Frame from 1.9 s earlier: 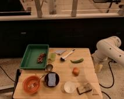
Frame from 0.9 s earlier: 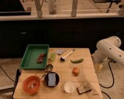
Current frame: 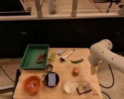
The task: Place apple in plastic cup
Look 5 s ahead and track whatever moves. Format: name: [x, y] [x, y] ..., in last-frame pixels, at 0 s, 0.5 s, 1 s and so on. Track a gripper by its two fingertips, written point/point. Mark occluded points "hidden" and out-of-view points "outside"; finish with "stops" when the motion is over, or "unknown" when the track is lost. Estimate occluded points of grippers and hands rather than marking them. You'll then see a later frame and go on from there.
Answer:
robot's right gripper: [93, 74]/[89, 60] [92, 75]/[86, 62] [90, 76]/[85, 63] [90, 77]/[83, 64] [89, 77]/[82, 65] [88, 77]/[80, 65] [87, 76]/[79, 65] [86, 76]/[78, 65] [85, 76]/[77, 66] [85, 76]/[76, 66] [85, 76]/[76, 66]

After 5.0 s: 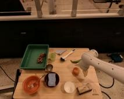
red apple: [76, 71] [76, 71] [76, 71] [76, 71] [76, 71] [76, 71] [76, 71] [76, 72] [77, 73] [78, 74] [80, 73]
robot's right gripper: [85, 76]/[76, 66] [85, 76]/[75, 67] [84, 76]/[75, 67] [85, 76]/[74, 68] [85, 76]/[74, 68] [85, 77]/[74, 69] [85, 77]/[74, 69] [85, 77]/[74, 70] [85, 78]/[74, 71] [82, 77]/[77, 73] [80, 74]/[79, 74]

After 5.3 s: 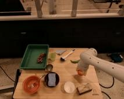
red apple: [81, 72] [81, 71] [81, 70] [81, 69] [80, 68] [79, 67] [78, 66] [77, 65] [75, 63] [74, 62] [72, 60]
robot's right gripper: [80, 73]/[79, 72] [80, 72]/[79, 71] [80, 70]/[79, 70] [79, 69]/[78, 69] [79, 68]/[78, 68] [78, 68]/[77, 67] [77, 67]/[75, 66] [76, 66]/[74, 65] [74, 64]/[73, 64] [73, 62]/[71, 62] [70, 60]/[69, 60]

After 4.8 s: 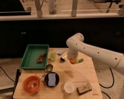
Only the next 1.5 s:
red apple: [73, 61] [71, 59] [68, 58] [66, 57]
robot's right gripper: [71, 61]/[70, 61] [70, 60]/[68, 59] [67, 59]/[66, 59] [65, 59]/[64, 58]

